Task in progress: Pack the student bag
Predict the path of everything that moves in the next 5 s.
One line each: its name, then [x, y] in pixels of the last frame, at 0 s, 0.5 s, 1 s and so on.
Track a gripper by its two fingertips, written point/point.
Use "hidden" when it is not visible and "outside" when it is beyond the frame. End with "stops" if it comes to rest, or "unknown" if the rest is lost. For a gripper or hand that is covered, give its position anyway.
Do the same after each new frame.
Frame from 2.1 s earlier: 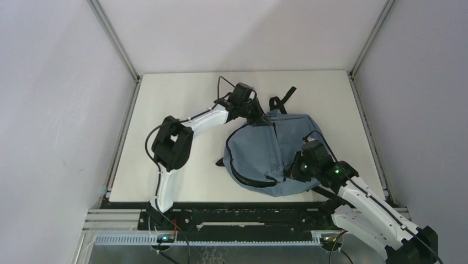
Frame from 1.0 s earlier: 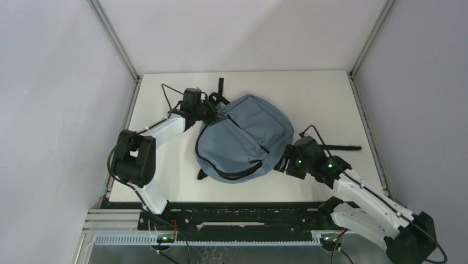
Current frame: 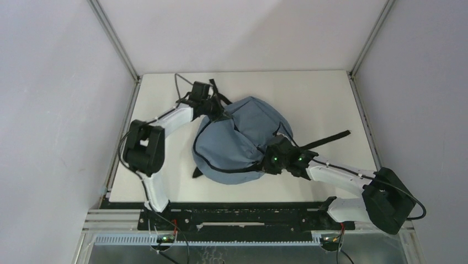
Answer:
blue-gray backpack: [241, 141] [248, 139] [249, 139] [249, 139] [249, 139] [249, 139] [249, 139] [249, 139] [249, 139] [251, 138] [266, 135]
robot's left gripper: [231, 117]/[231, 117] [230, 117]/[243, 113] [232, 148]/[247, 151] [242, 163]/[253, 165] [253, 162]/[256, 162] [253, 163]/[253, 163] [252, 167]/[252, 167] [252, 167]/[252, 167] [253, 167]/[253, 167] [251, 166]/[251, 166] [249, 168]/[249, 168]
robot's right gripper: [257, 169]/[258, 169] [254, 165]/[262, 168] [275, 157]/[286, 161] [283, 157]/[294, 162] [283, 158]/[294, 163] [274, 156]/[284, 163] [264, 154]/[271, 164] [265, 155]/[271, 163] [276, 149]/[281, 157] [282, 152]/[282, 152] [302, 137]/[302, 137]

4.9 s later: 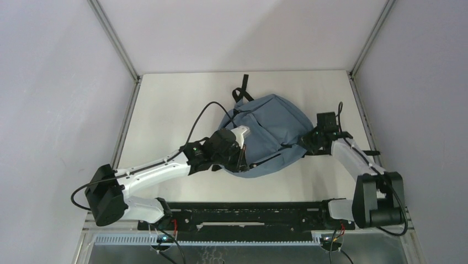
blue-gray backpack: [265, 136] [268, 132] [268, 132] [268, 132] [280, 137] [281, 138] [282, 138] [282, 138] [281, 141] [280, 146] [279, 150]
robot's left gripper: [248, 169]/[248, 169] [246, 175]/[246, 175] [252, 174]/[252, 174] [252, 174]/[252, 174] [252, 164]/[252, 164] [248, 154]/[248, 154] [246, 152]/[246, 152] [247, 155]/[247, 155] [240, 149]/[240, 149] [232, 138]/[232, 138] [236, 122]/[236, 122]
robot's right gripper: [301, 143]/[301, 143] [299, 120]/[313, 133] [278, 158]/[289, 172] [274, 166]/[274, 166] [305, 161]/[305, 161] [318, 154]/[320, 159] [294, 148]/[308, 151] [256, 175]/[273, 162] [262, 165]/[262, 165] [272, 178]/[272, 178] [274, 191]/[274, 191]

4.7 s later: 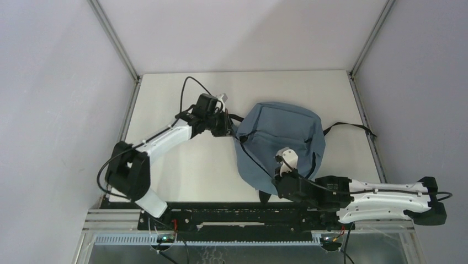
blue-gray backpack: [279, 147] [279, 152] [279, 156] stops
robot's left gripper: [234, 134]/[234, 134] [226, 112]/[226, 112] [231, 120]/[231, 120] [231, 141]/[240, 144] [234, 143]/[241, 149] [245, 152]/[248, 159] [242, 154]/[242, 155] [242, 147]/[242, 147] [242, 144]/[242, 144] [245, 140]/[245, 140] [247, 138]/[247, 138]
robot's right gripper: [273, 181]/[273, 181] [274, 195]/[274, 195] [271, 194]/[271, 194] [261, 197]/[265, 194] [263, 190]/[273, 184] [272, 183]/[282, 179] [271, 183]/[282, 180] [271, 183]/[282, 179] [253, 199]/[266, 186] [259, 191]/[259, 191] [258, 197]/[258, 197]

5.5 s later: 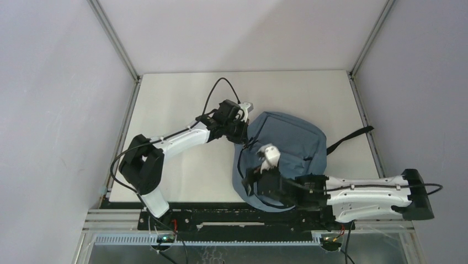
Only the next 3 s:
blue-gray backpack: [279, 160] [279, 160] [279, 161] [278, 165] [276, 164] [274, 159] [269, 138]
robot's left gripper: [248, 142]/[248, 142] [249, 142]/[249, 142] [248, 140]/[248, 140] [246, 146]/[246, 146] [242, 127]/[242, 127] [215, 115]/[223, 116] [173, 130]/[192, 126]
robot's right gripper: [243, 181]/[259, 173] [235, 162]/[249, 164] [241, 167]/[241, 167] [241, 178]/[241, 178] [237, 183]/[237, 183] [237, 163]/[237, 163] [222, 92]/[240, 96]

